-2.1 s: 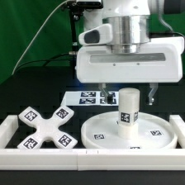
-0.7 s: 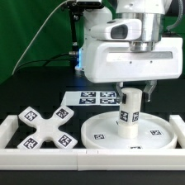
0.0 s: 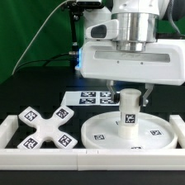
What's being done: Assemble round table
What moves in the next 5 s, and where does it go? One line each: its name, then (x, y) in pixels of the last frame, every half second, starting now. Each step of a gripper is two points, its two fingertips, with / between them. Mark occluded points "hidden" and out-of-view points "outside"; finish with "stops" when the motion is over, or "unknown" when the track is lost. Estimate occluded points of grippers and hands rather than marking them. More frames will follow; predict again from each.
gripper: (119, 102)/(140, 105) (117, 102)/(132, 105) (124, 101)/(127, 105) (121, 98)/(133, 104) (114, 99)/(139, 103) (118, 100)/(150, 101) (117, 102)/(145, 100) (118, 103)/(142, 99) (121, 102)/(140, 100) (121, 102)/(141, 102) (121, 101)/(138, 104)

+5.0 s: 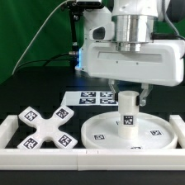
gripper: (121, 101)/(138, 104) (126, 100)/(134, 104) (123, 99)/(136, 104) (114, 100)/(142, 103) (114, 101)/(147, 100) (114, 102)/(140, 100) (118, 103)/(140, 99) (123, 103)/(144, 99) (124, 102)/(142, 101) (120, 102)/(139, 104) (120, 101)/(133, 105)

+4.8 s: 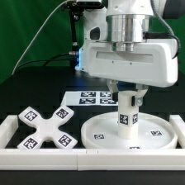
gripper: (119, 101)/(135, 104) (121, 101)/(132, 105) (129, 100)/(126, 104) (131, 101)/(123, 105) (137, 92)/(127, 98) (137, 91)/(128, 97) (115, 83)/(113, 87) (105, 83)/(118, 85) (70, 85)/(98, 84) (59, 89)/(93, 88) (35, 100)/(71, 99)

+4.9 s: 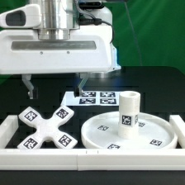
white cross-shaped table base: (47, 128) (47, 128) (47, 128) (47, 128) (47, 128) (47, 128) (47, 128) (48, 128) (47, 129) (45, 129) (54, 114)
gripper: (37, 97)/(73, 96) (42, 103)/(77, 102) (37, 105)/(71, 102) (31, 110)/(65, 108) (28, 116)/(62, 114) (28, 125)/(63, 123) (27, 126)/(62, 125) (28, 129)/(62, 128) (31, 132)/(63, 131) (32, 132)/(61, 131) (38, 124)/(61, 123)

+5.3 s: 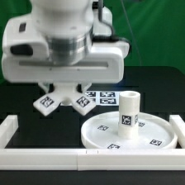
white cross-shaped table base: (65, 91) (62, 90) (98, 75) (112, 72) (129, 75) (130, 80) (129, 86) (127, 88) (127, 88) (131, 88) (131, 88)
gripper: (52, 96)/(76, 96) (50, 91)/(75, 92) (85, 74)/(109, 75) (99, 72)/(122, 72) (117, 75)/(140, 76) (120, 78)/(143, 79) (119, 85)/(141, 87) (117, 88)/(139, 90) (118, 88)/(139, 91) (125, 87)/(137, 92) (125, 87)/(137, 93)

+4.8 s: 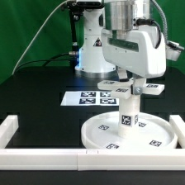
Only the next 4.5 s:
gripper: (126, 87)/(136, 93) (127, 75)/(146, 80) (121, 71)/(153, 71) (118, 74)/(152, 71) (113, 79)/(144, 75) (109, 82)/(142, 79) (114, 84)/(147, 81) (115, 88)/(147, 86) (120, 88)/(142, 86) (119, 87)/(141, 88)

